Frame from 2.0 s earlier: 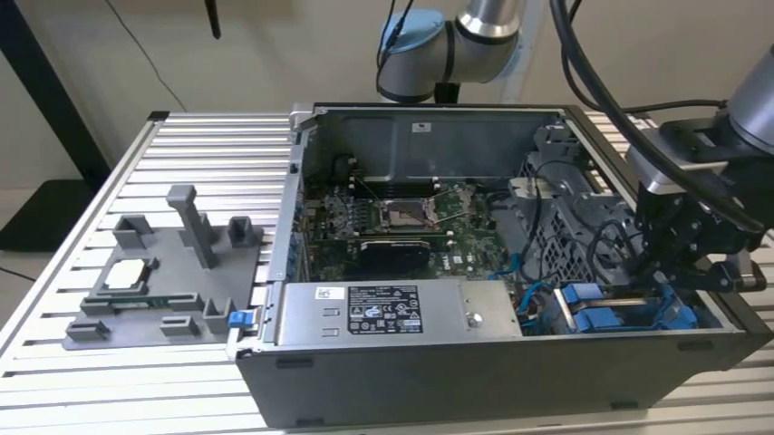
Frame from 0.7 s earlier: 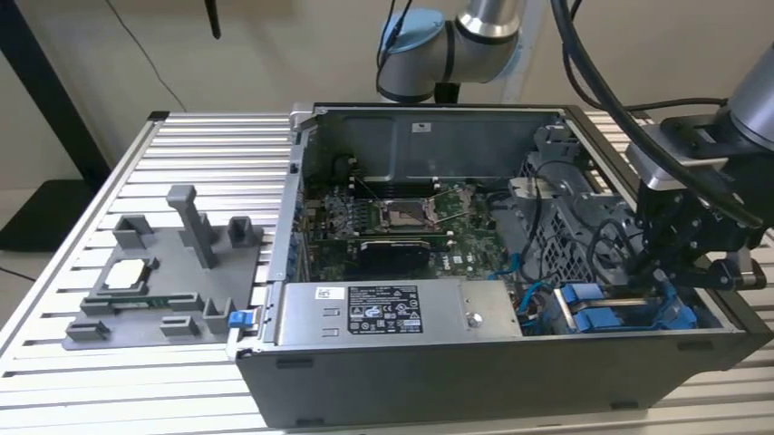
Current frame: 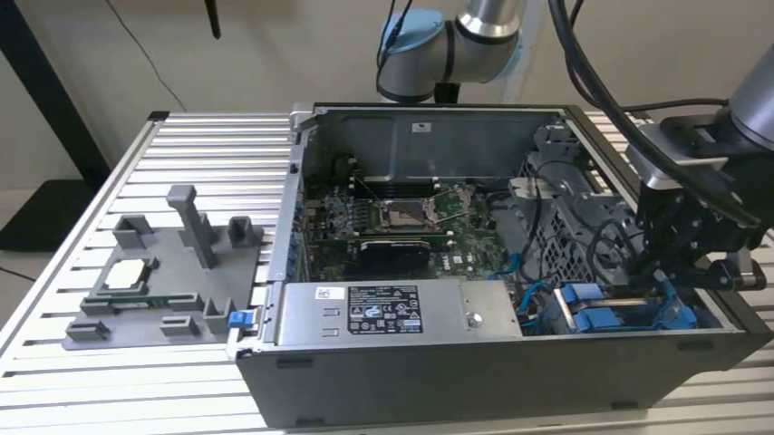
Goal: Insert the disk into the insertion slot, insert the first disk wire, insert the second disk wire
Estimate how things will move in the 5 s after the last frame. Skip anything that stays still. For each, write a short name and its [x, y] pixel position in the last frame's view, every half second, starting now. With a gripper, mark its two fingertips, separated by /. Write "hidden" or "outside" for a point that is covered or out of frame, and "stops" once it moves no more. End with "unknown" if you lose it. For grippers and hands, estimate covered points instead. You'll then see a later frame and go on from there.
gripper: [642, 276]/[642, 276] [642, 277]/[642, 277] [642, 279]/[642, 279] [641, 282]/[641, 282] [626, 243]/[670, 317] [635, 230]/[682, 304] [642, 219]/[692, 293] [647, 212]/[698, 286] [656, 210]/[708, 283] [662, 204]/[714, 275] [663, 203]/[714, 272]

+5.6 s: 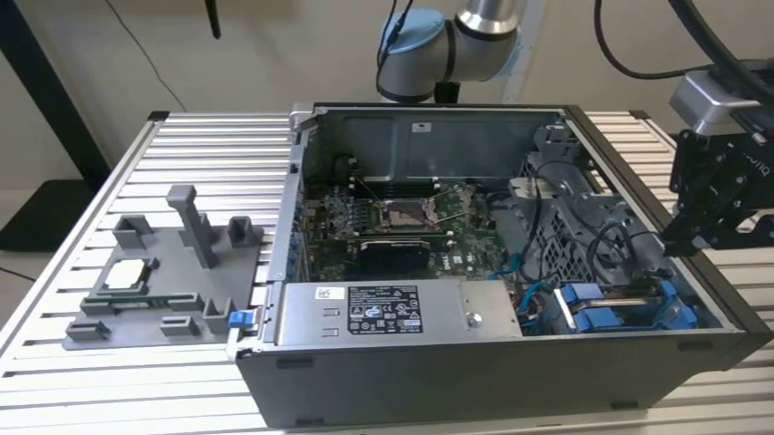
gripper: [661, 204]/[710, 274] [658, 205]/[705, 275] [666, 247]/[666, 247] [665, 247]/[665, 247] [665, 247]/[665, 247] [654, 207]/[699, 276] [658, 206]/[703, 275] stops

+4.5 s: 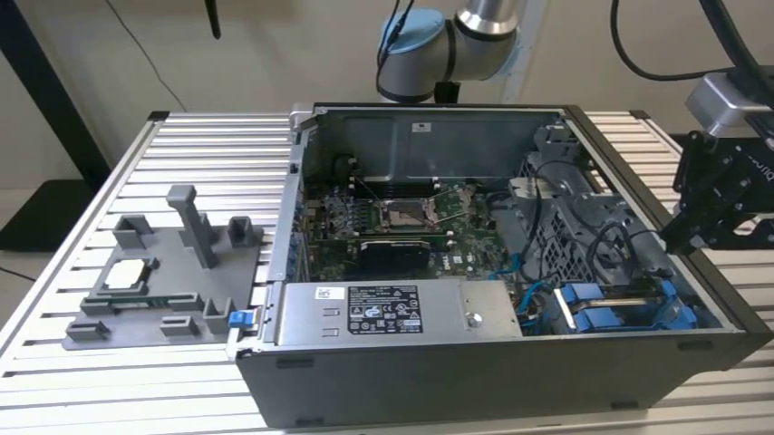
black disk cable: [617, 245] [617, 245] [616, 245] [616, 245] [615, 244] [614, 241] [613, 238] [611, 236] [605, 234] [599, 233] [595, 235]
gripper: [662, 203]/[705, 273] [662, 202]/[704, 272] [661, 203]/[701, 273] [660, 202]/[699, 272] [669, 241]/[669, 241] [670, 240]/[670, 240] [672, 233]/[672, 233] [667, 228]/[667, 228] [651, 227]/[651, 227] [631, 227]/[631, 227] [617, 232]/[617, 232]

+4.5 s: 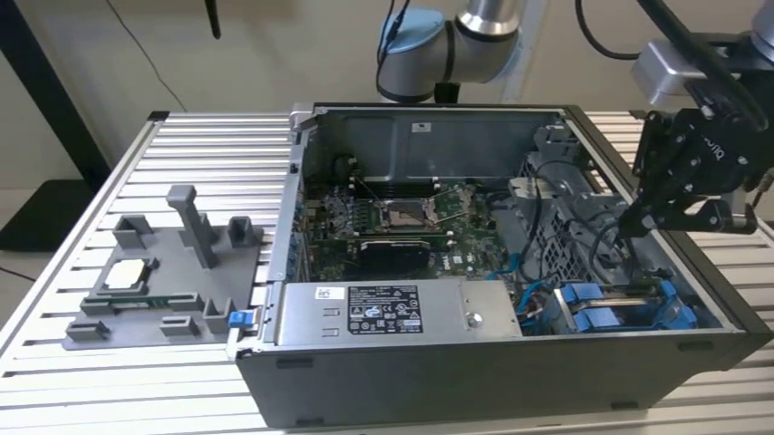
gripper: [631, 227]/[631, 227] [617, 232]/[617, 232] [616, 239]/[616, 239] [616, 240]/[616, 240] [614, 243]/[614, 243] [621, 245]/[621, 245] [628, 246]/[628, 246] [630, 249]/[630, 249] [628, 254]/[628, 254] [627, 259]/[627, 259] [625, 265]/[625, 265]

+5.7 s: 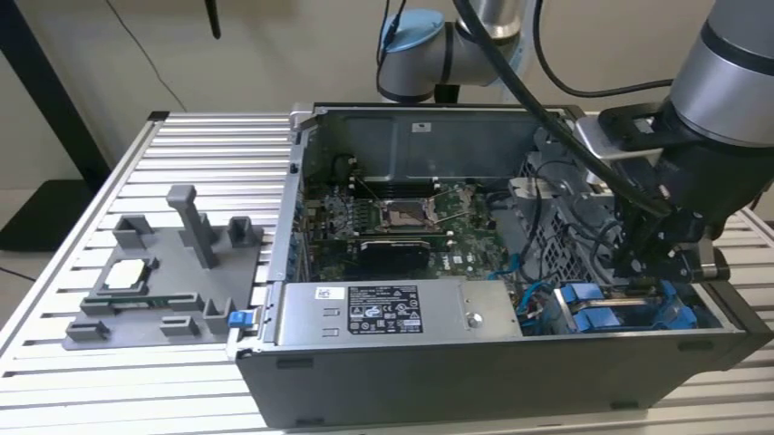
gripper: [626, 267]/[626, 267] [626, 267]/[626, 267] [626, 269]/[626, 269] [625, 273]/[625, 273] [625, 275]/[625, 275] [627, 276]/[627, 276] [626, 277]/[626, 277] [625, 279]/[625, 279] [612, 237]/[650, 313] [621, 222]/[662, 298] [628, 211]/[672, 288]

